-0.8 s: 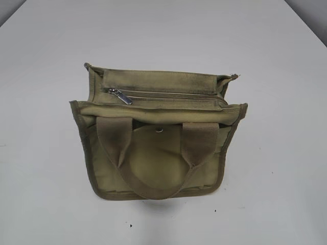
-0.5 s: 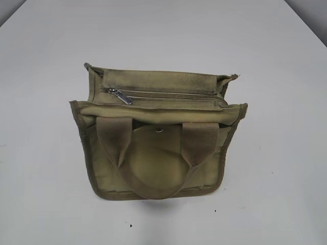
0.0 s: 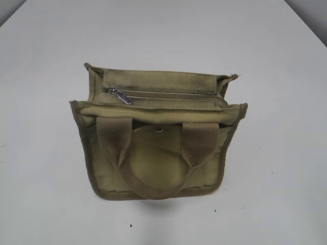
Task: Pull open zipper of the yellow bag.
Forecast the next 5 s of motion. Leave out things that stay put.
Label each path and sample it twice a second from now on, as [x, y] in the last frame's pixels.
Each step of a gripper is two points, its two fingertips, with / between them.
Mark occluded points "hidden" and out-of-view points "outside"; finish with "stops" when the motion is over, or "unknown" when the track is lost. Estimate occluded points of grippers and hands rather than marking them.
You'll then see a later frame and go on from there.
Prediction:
metal zipper pull: [121, 96] [121, 96] [121, 96] [121, 96] [121, 96] [121, 96] [123, 93] [124, 91] [124, 93] [143, 91] [193, 93]
robot's left gripper: outside outside outside [74, 62]/[83, 55] [100, 75]/[109, 69] [111, 86]/[121, 82] [118, 80]/[119, 80] [121, 73]/[121, 73] [122, 77]/[123, 77] [125, 75]/[126, 75] [121, 76]/[121, 76]
robot's right gripper: outside outside outside outside [251, 78]/[273, 63] [160, 68]/[179, 50] [126, 81]/[144, 63] [121, 92]/[135, 75] [126, 98]/[133, 91] [146, 94]/[146, 94] [203, 97]/[203, 97]

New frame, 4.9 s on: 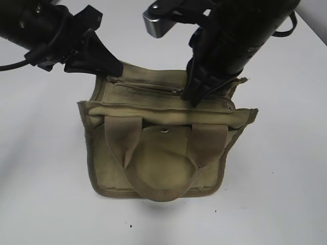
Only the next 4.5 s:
metal zipper pull: [183, 93] [240, 91] hidden hidden hidden hidden hidden hidden hidden hidden
robot's left gripper: [121, 76]/[122, 76] [121, 76]/[121, 76] [103, 69]/[112, 65] outside/[6, 91] outside stops
robot's right gripper: [190, 96]/[190, 96] [256, 97]/[256, 97] [255, 98]/[271, 89] [326, 153]/outside outside stops

